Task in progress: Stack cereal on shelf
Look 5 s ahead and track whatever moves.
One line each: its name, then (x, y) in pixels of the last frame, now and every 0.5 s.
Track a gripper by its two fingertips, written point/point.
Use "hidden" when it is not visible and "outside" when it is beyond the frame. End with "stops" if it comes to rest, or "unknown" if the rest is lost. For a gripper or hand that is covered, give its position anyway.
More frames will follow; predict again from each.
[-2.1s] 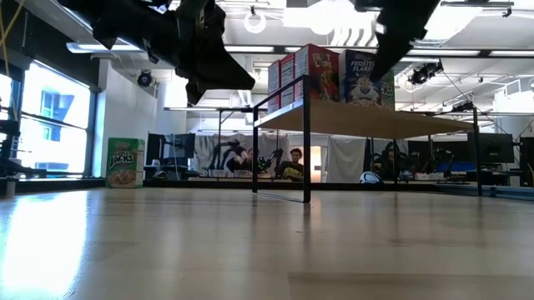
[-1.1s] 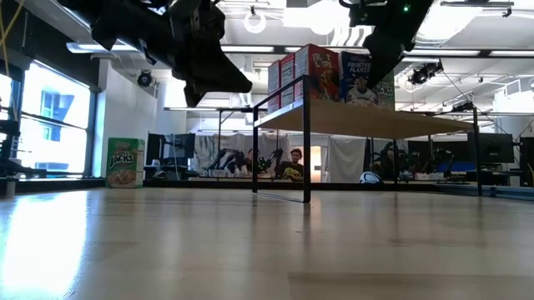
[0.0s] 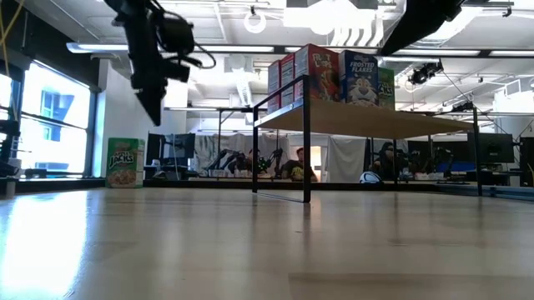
green Apple Jacks cereal box: (125, 163) (125, 163) (122, 163) (118, 163) (118, 163) (118, 163) (120, 163) (120, 163) (120, 163) (119, 161) (122, 148)
robot's left gripper: (160, 124)/(160, 124) (144, 139)/(136, 147) (142, 136)/(132, 146) (129, 140)/(122, 150) (130, 141)/(124, 148) (131, 136)/(129, 138) (143, 125)/(142, 125) (132, 125)/(131, 130) (128, 136)/(127, 143) (129, 145)/(129, 148) (130, 134)/(129, 135)

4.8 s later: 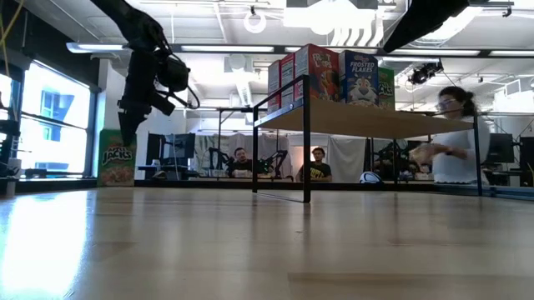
green Apple Jacks cereal box: (117, 157) (129, 133) (161, 122) (223, 137) (254, 145) (264, 148) (270, 149) (270, 149) (270, 149) (270, 149) (273, 132)
robot's left gripper: (128, 143)/(127, 145) (140, 118)/(138, 117) (175, 102)/(171, 97) (251, 112)/(250, 106) (266, 115)/(263, 102) (275, 58)/(271, 41) outside (216, 56)/(216, 56) (210, 75)/(210, 74) stops
robot's right gripper: (384, 50)/(384, 50) (391, 52)/(391, 52) (400, 52)/(400, 52) (407, 37)/(407, 37) (407, 37)/(407, 37) (406, 36)/(406, 36) (391, 20)/(391, 20) (331, 17)/(331, 23) (270, 47)/(279, 73) (262, 102)/(273, 114) (273, 107)/(276, 116)

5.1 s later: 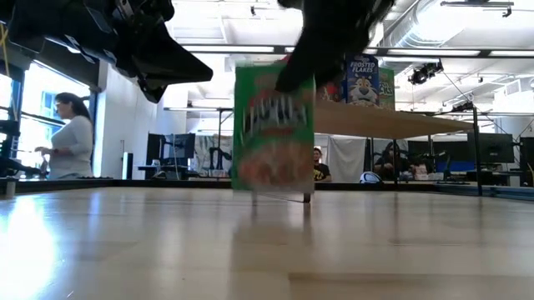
green Apple Jacks cereal box: (274, 128) (392, 52) (425, 37) (419, 62) (404, 82) (402, 85) stops
robot's left gripper: (213, 75)/(213, 74) (213, 75)/(213, 74) (214, 75)/(214, 75) (218, 80)/(218, 80) (218, 80)/(218, 80) (218, 80)/(218, 79) (220, 80)/(220, 80) (226, 88)/(226, 87) stops
robot's right gripper: (277, 95)/(279, 105) (389, 15)/(378, 28) (433, 12)/(424, 17) (425, 44)/(419, 46) (406, 66)/(401, 65) (396, 61)/(393, 59) (424, 57)/(428, 57) (421, 91)/(422, 91) (425, 75)/(426, 75) (423, 100)/(423, 100) (409, 94)/(409, 94)

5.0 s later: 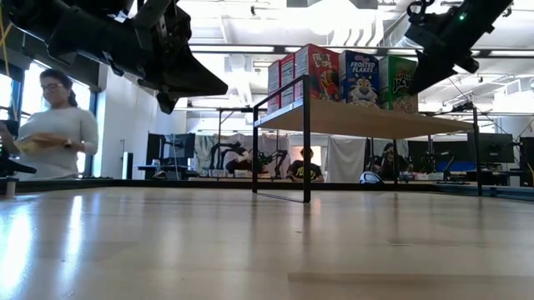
robot's left gripper: (228, 90)/(228, 89) (229, 92)/(229, 91) (230, 92)/(230, 92) (230, 92)/(230, 92) (231, 90)/(231, 89) (231, 89)/(231, 89) (231, 89)/(231, 89) (231, 89)/(231, 89) (231, 74)/(231, 74) (238, 49)/(238, 48) (238, 39)/(238, 39)
robot's right gripper: (409, 94)/(409, 94) (419, 88)/(419, 88) (415, 96)/(415, 96) (412, 93)/(412, 93) (433, 106)/(433, 106) (415, 106)/(415, 106) (408, 101)/(409, 101) (392, 94)/(392, 94) (395, 77)/(395, 78) (391, 50)/(391, 50) (385, 43)/(385, 43)

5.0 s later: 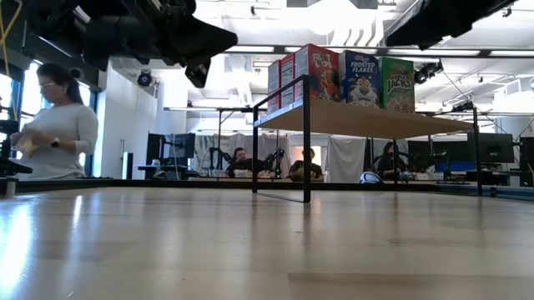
robot's left gripper: (238, 39)/(238, 39) (219, 59)/(219, 58) (211, 69)/(211, 69) (210, 72)/(210, 72) (203, 73)/(203, 73) (174, 74)/(174, 74) (166, 77)/(166, 77) (153, 87)/(153, 87) (148, 84)/(148, 84) (149, 93)/(149, 93) (150, 95)/(150, 94)
robot's right gripper: (385, 43)/(385, 43) (407, 33)/(407, 33) (415, 22)/(415, 22) (408, 40)/(408, 40) (417, 49)/(417, 49) (414, 56)/(414, 56) (412, 64)/(412, 64) (411, 79)/(411, 79) (413, 89)/(413, 89) (421, 101)/(421, 101) (414, 98)/(414, 98)

